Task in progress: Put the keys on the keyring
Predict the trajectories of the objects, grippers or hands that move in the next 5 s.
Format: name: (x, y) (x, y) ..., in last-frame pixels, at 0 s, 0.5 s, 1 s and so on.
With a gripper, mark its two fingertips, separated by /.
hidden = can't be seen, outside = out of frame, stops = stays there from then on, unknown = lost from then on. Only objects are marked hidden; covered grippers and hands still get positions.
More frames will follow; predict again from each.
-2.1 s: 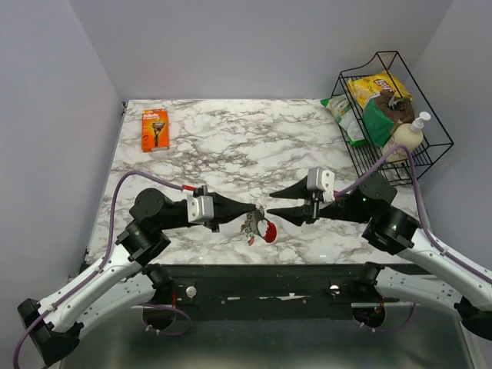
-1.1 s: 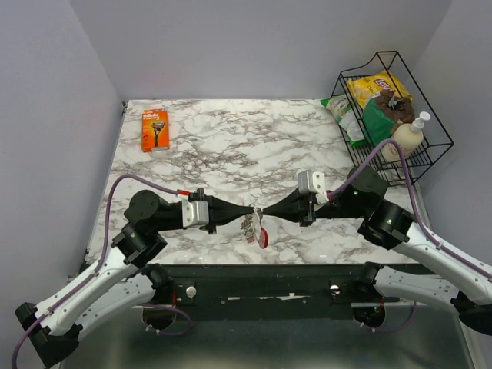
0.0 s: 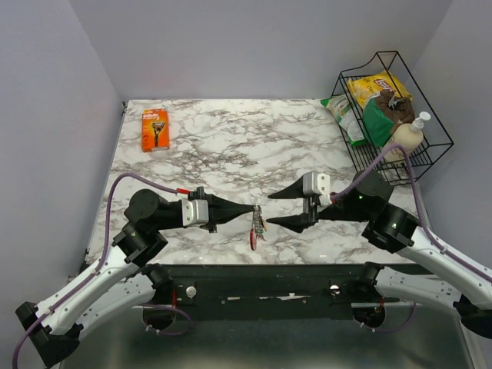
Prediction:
robot's left gripper: (255, 208)/(255, 208) (255, 207)/(255, 207) (255, 207)/(255, 207) (255, 209)/(255, 209) (251, 195)/(253, 211) (258, 193)/(259, 204) (253, 198)/(255, 210) (255, 197)/(255, 208) (254, 196)/(255, 210) (255, 198)/(256, 209) (255, 205)/(255, 210)
robot's right gripper: (266, 219)/(267, 196) (264, 217)/(264, 198) (260, 215)/(260, 202) (256, 210)/(256, 210) stops

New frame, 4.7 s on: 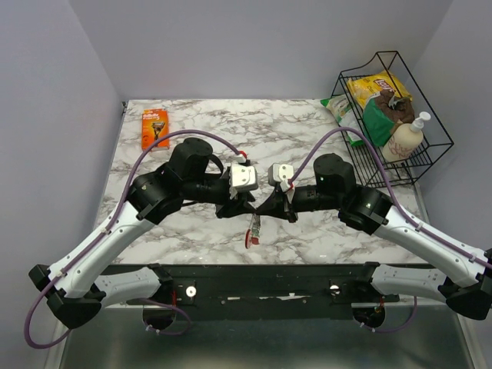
red-handled metal keyring with tagged keys: (253, 230) (254, 228) (257, 225) (259, 222) (262, 219) (265, 220) (266, 218) (260, 207) (272, 200) (280, 200) (275, 205)
robot's left gripper: (256, 202)/(256, 210) (255, 210)/(255, 210) (256, 212)/(256, 212) (260, 201)/(260, 201) (264, 197)/(264, 197) (265, 200)/(265, 200) (264, 200)/(264, 200) (265, 185)/(265, 185) (284, 174)/(284, 174) (273, 184)/(273, 184) (243, 186)/(261, 198)
robot's right gripper: (255, 211)/(255, 211) (256, 210)/(256, 210) (263, 210)/(269, 186) (268, 203)/(273, 185) (267, 201)/(267, 201) (262, 204)/(262, 204) (266, 209)/(269, 193) (272, 206)/(285, 183) (280, 198)/(298, 177) (277, 201)/(296, 179) (276, 202)/(296, 180)

